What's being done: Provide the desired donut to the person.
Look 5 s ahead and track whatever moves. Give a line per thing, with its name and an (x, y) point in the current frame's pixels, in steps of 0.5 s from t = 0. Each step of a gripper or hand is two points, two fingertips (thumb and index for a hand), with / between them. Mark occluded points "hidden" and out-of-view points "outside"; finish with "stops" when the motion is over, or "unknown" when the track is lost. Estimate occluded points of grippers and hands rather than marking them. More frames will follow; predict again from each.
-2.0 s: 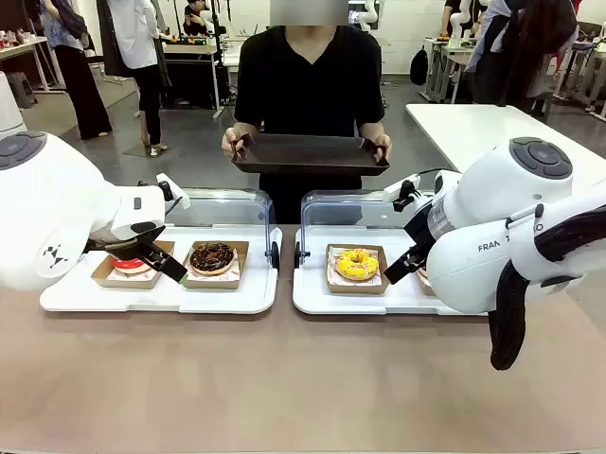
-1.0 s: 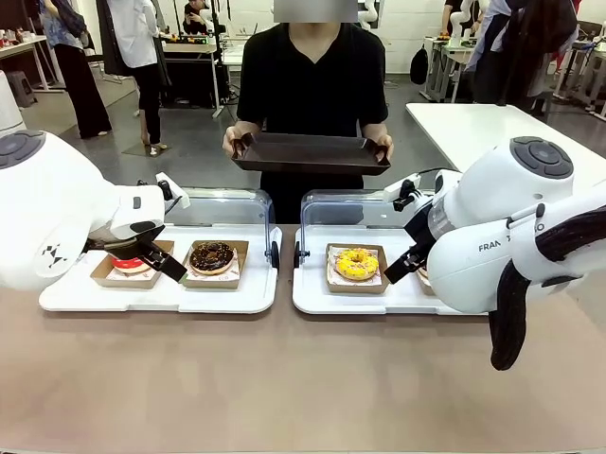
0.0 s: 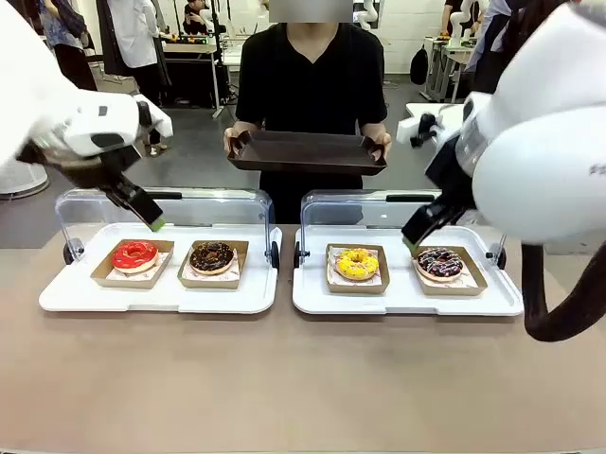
dark serving tray: (307, 153) (306, 154) (305, 154) (305, 154) (304, 153) (303, 152) (302, 152) (302, 150) (300, 149) (298, 148) (295, 148)
hand on the right: (377, 141)/(376, 157) (376, 141)/(375, 157) (376, 141)/(375, 157) (375, 141)/(374, 157) (373, 140)/(373, 155) (372, 140)/(372, 155) (370, 139)/(371, 154) (382, 133)/(380, 158) (421, 132)/(422, 152) (466, 136)/(473, 149) (458, 148)/(468, 178)
robot's left gripper: (160, 232)/(128, 208) (144, 211)/(110, 185) (144, 210)/(113, 187) (84, 176)/(79, 172) (7, 166)/(14, 166) outside outside stops
robot's right gripper: (447, 222)/(409, 245) (458, 186)/(415, 211) (452, 192)/(412, 213) (498, 158)/(487, 156) (584, 152)/(597, 155) outside outside stops

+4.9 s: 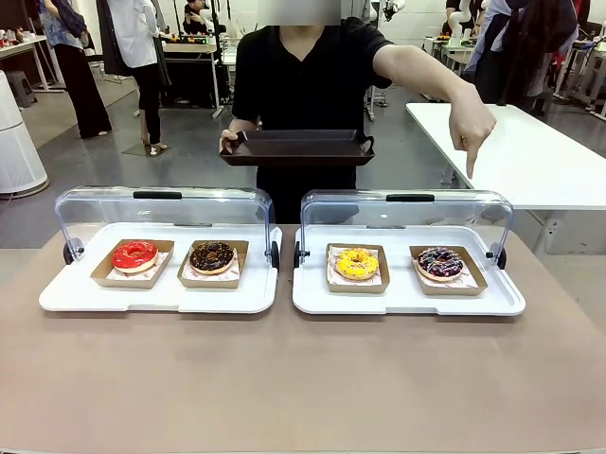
hand on the left: (237, 137)/(229, 149) (226, 139)/(219, 151) (224, 139)/(217, 152) (229, 138)/(222, 151) (233, 137)/(226, 151) (237, 137)/(229, 151) stops
hand on the right: (460, 148)/(470, 178) (451, 148)/(464, 178) (448, 149)/(462, 179) (449, 150)/(463, 180) (451, 151)/(464, 181) (453, 150)/(465, 180) (452, 151)/(465, 174) (452, 150)/(464, 172) (450, 149)/(462, 176) (448, 149)/(458, 180) (446, 149)/(457, 179)
robot's right gripper: outside outside outside outside (551, 223)/(567, 243) (507, 248)/(518, 278) (489, 266)/(505, 297) (490, 266)/(505, 296) (487, 269)/(503, 300) (481, 270)/(497, 303) (473, 267)/(487, 298)

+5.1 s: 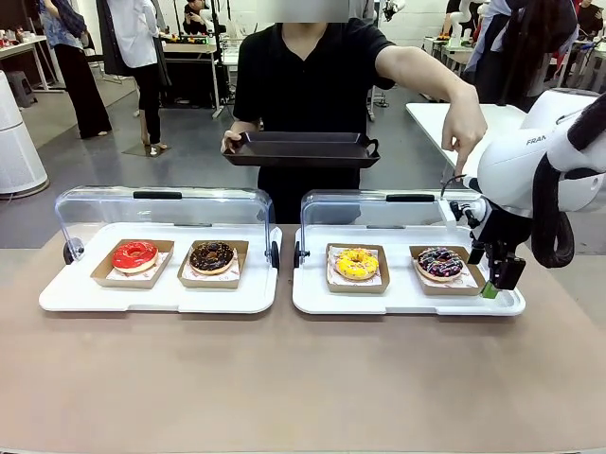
purple sprinkled donut in cardboard box: (447, 270) (447, 270) (447, 270) (447, 270) (447, 270) (447, 270) (446, 270) (446, 270) (445, 273) (444, 255) (443, 222)
hand on the right: (446, 149)/(456, 179) (447, 148)/(457, 178) (446, 149)/(457, 180) (447, 148)/(456, 180) (447, 149)/(456, 181) (447, 148)/(456, 180) (446, 148)/(455, 180) (445, 148)/(453, 179) (444, 143)/(452, 169) (429, 141)/(436, 163) (403, 140)/(409, 159)
robot's right gripper: (473, 266)/(486, 297) (472, 266)/(485, 297) (473, 268)/(486, 300) (477, 272)/(488, 303) (474, 268)/(483, 298) (469, 271)/(478, 301) (470, 288)/(472, 294) (470, 289)/(472, 294) (468, 289)/(468, 290) (484, 285)/(484, 286) (479, 220)/(479, 221)

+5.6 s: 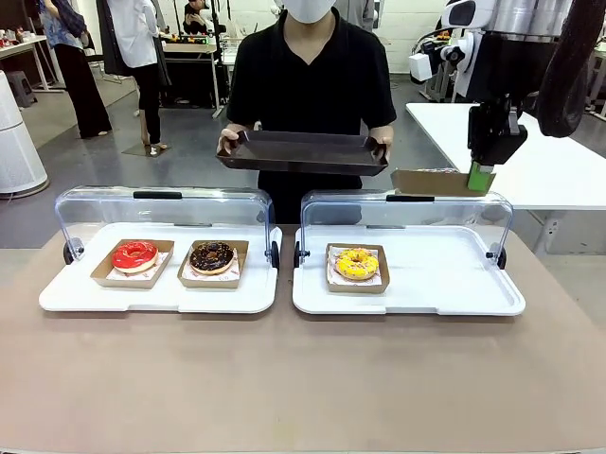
purple sprinkled donut in cardboard box: (442, 183) (442, 184) (442, 184) (432, 172) (407, 142) (368, 136) (354, 146) (356, 155) (354, 169) (351, 169) (348, 167)
dark serving tray: (302, 153) (299, 160) (296, 173) (294, 177) (294, 176) (292, 173) (291, 169) (291, 169) (289, 170) (286, 171) (283, 169)
hand on the left: (237, 137)/(228, 150) (224, 140)/(216, 158) (215, 153)/(208, 174) (210, 157)/(202, 178) (209, 157)/(202, 178) (207, 153)/(200, 174) (207, 150)/(200, 171) (208, 150)/(200, 171) (205, 150)/(198, 171) (203, 152)/(195, 172) (199, 151)/(191, 171)
hand on the right: (373, 140)/(378, 155) (387, 146)/(389, 165) (388, 154)/(390, 175) (385, 158)/(388, 180) (385, 157)/(389, 180) (386, 153)/(388, 176) (384, 149)/(385, 172) (385, 149)/(386, 171) (383, 149)/(384, 171) (379, 149)/(382, 171) (374, 147)/(380, 168)
robot's right gripper: (475, 188)/(475, 189) (475, 190)/(475, 190) (475, 190)/(475, 190) (475, 190)/(475, 190) (444, 150)/(444, 151) (388, 139)/(388, 140) (378, 153)/(379, 154) (378, 161)/(378, 161) (376, 155)/(380, 170) stops

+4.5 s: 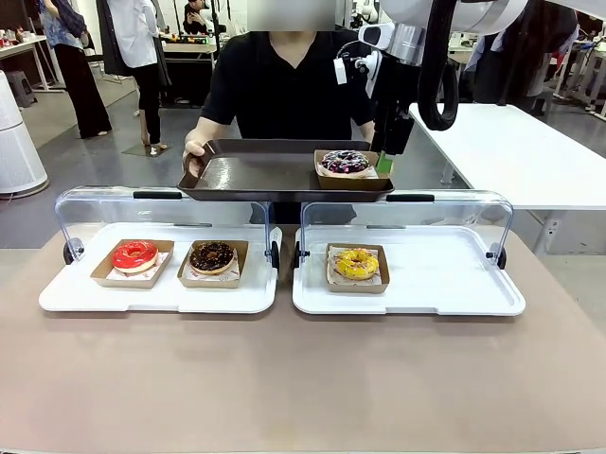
purple sprinkled donut in cardboard box: (351, 169) (348, 167) (348, 157) (351, 146) (353, 145) (353, 146) (354, 148) (354, 149) stops
dark serving tray: (286, 171) (283, 169) (285, 161) (294, 150) (303, 148) (305, 148) (307, 150) stops
hand on the left: (203, 152)/(195, 172) (199, 151)/(191, 171) (203, 144)/(195, 163) (220, 135)/(213, 151) (236, 134)/(229, 149) (241, 135)/(235, 149) (242, 136)/(237, 150) (242, 137)/(236, 152) stops
hand on the right: (379, 149)/(382, 171) (374, 147)/(380, 168) (371, 140)/(380, 159) (369, 132)/(380, 148) (372, 132)/(379, 148) (372, 133)/(379, 148) (373, 134)/(379, 149) (373, 136)/(378, 151) (373, 137)/(378, 152) (373, 137)/(378, 152) (377, 132)/(380, 149)
robot's right gripper: (376, 153)/(382, 171) (377, 150)/(384, 171) (440, 151)/(454, 175) (565, 180)/(583, 214) (562, 191)/(578, 224) (566, 187)/(582, 222) (566, 187)/(582, 222) (561, 177)/(579, 209) (583, 136)/outside outside outside

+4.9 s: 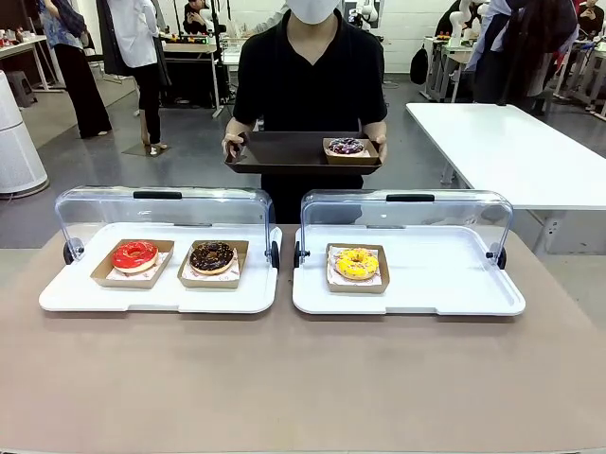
purple sprinkled donut in cardboard box: (350, 151) (348, 149) (345, 149) (340, 149) (332, 150) (330, 151) (335, 154) (347, 154) stops
dark serving tray: (303, 153) (302, 152) (298, 152) (292, 152) (285, 154) (282, 156) (288, 156) (299, 156) stops
hand on the left: (242, 140)/(234, 154) (241, 140)/(232, 154) (241, 141)/(230, 154) (235, 141)/(225, 154) (227, 144)/(217, 157) (225, 147)/(215, 159) (229, 145)/(219, 159) (241, 143)/(231, 157) stops
hand on the right: (375, 139)/(379, 157) (384, 106)/(383, 116) (366, 149)/(358, 171) (364, 162)/(358, 192) (355, 158)/(351, 192) (355, 158)/(352, 192) (360, 158)/(356, 192) (365, 161)/(359, 191) (367, 161)/(361, 190) (365, 160)/(360, 189) (362, 158)/(356, 190)
robot's right gripper: outside outside outside outside outside outside outside (552, 161)/(579, 195) (437, 234)/(453, 271) (432, 249)/(435, 281) (425, 248)/(430, 280)

